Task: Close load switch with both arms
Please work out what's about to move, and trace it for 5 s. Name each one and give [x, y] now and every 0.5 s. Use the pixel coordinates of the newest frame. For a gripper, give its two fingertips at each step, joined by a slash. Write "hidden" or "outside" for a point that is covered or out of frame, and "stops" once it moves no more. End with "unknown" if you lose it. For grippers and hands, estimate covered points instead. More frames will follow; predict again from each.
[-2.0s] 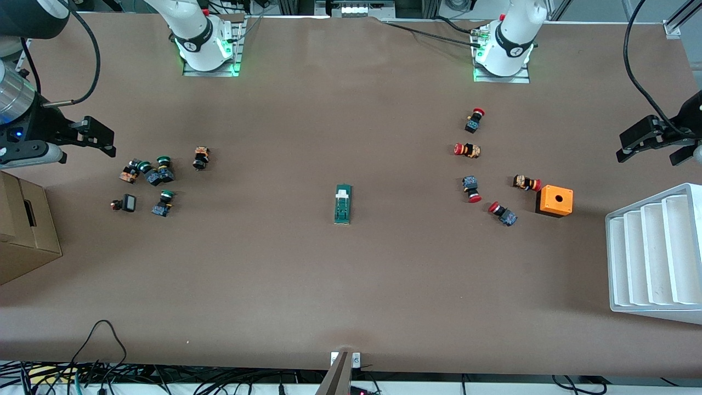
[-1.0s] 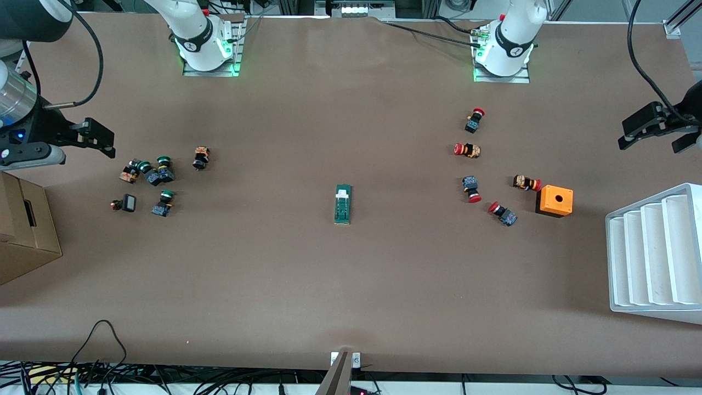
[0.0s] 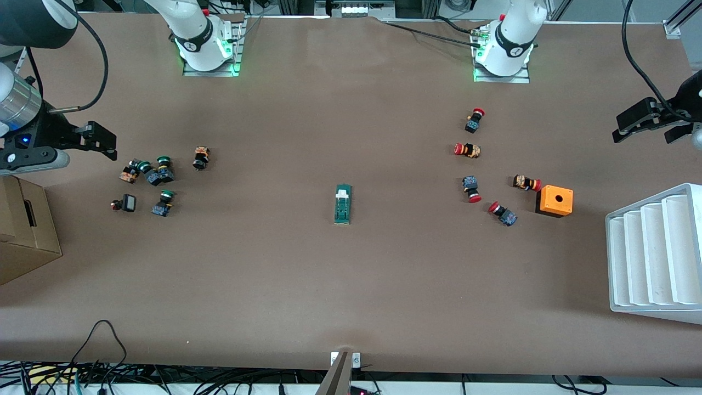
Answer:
robot's left gripper: [616, 138]/[665, 138] [613, 137]/[662, 138] [612, 134]/[660, 135] [584, 136]/[631, 140] [492, 144]/[536, 152] [397, 156]/[436, 162] [356, 164]/[392, 164] [333, 179]/[364, 179] [325, 180]/[354, 183] [325, 183]/[353, 186] [332, 189]/[359, 191]
robot's right gripper: [68, 163]/[114, 158] [68, 163]/[114, 158] [69, 163]/[114, 157] [72, 166]/[117, 160] [82, 175]/[124, 163] [100, 199]/[138, 186] [92, 206]/[127, 194] [116, 224]/[147, 228] [166, 220]/[188, 241] [204, 219]/[218, 247] [233, 217]/[244, 247]

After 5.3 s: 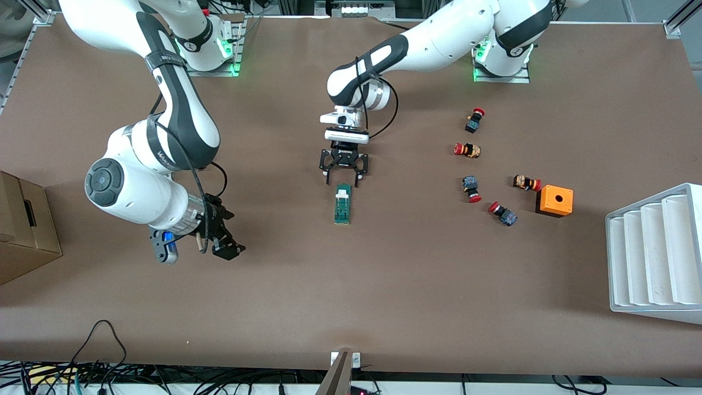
robot's right gripper: [231, 218]/[242, 249] [249, 220]/[257, 251] [282, 218]/[287, 248] [307, 214]/[309, 244] [331, 200]/[332, 229] [345, 191]/[347, 218] [344, 188]/[346, 215] [345, 185]/[346, 211] [344, 181]/[346, 206] [345, 185]/[347, 204] [345, 188]/[347, 204]

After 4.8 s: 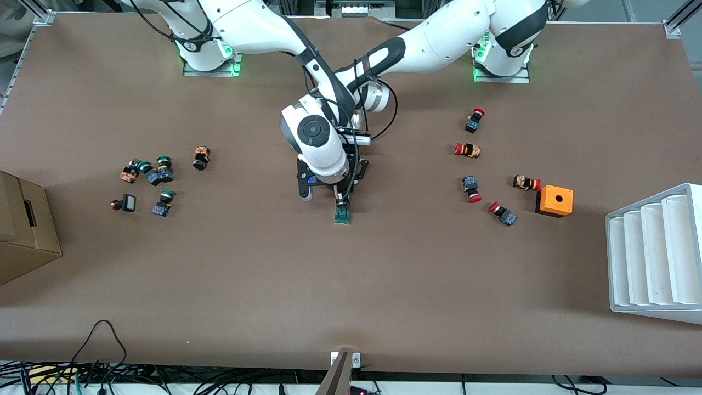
white load switch lever: [342, 195] [342, 195] [342, 195] [343, 196] [343, 197] [343, 199] [343, 201] [343, 206] [343, 208] stops
robot's right gripper: [345, 187]/[347, 204] [345, 190]/[347, 202] [346, 190]/[348, 199] [347, 190]/[348, 198] [343, 193]/[344, 201] [341, 195]/[342, 202] [341, 198]/[342, 203] [338, 204]/[338, 210] [339, 206]/[340, 211] [339, 209]/[340, 214] [339, 211]/[339, 217]

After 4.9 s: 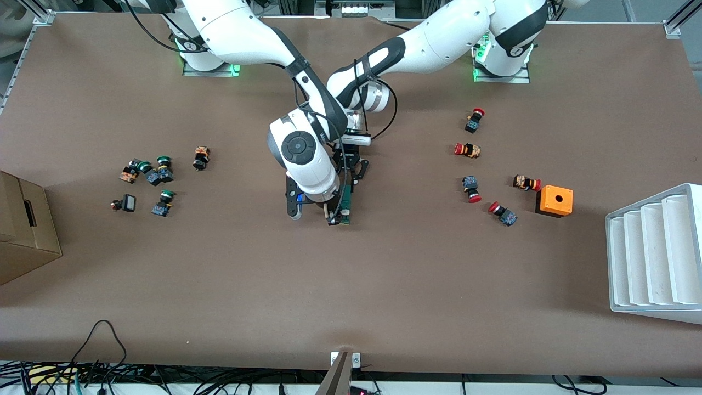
robot's left gripper: [336, 192]/[351, 193] [336, 192]/[351, 193] [336, 192]/[351, 193] [330, 189]/[351, 191] [326, 191]/[354, 192] [330, 192]/[361, 191] [356, 202]/[389, 198] [404, 206]/[440, 199] [468, 207]/[509, 201] [527, 206]/[570, 205] [585, 199]/[630, 204]
robot's right gripper: [339, 211]/[340, 217] [338, 216]/[339, 223] [337, 220]/[338, 227] [312, 222]/[313, 244] [239, 207]/[252, 238] [153, 174]/[179, 194] [89, 150]/[126, 155] [82, 156]/[123, 157] [78, 169]/[119, 167] stops

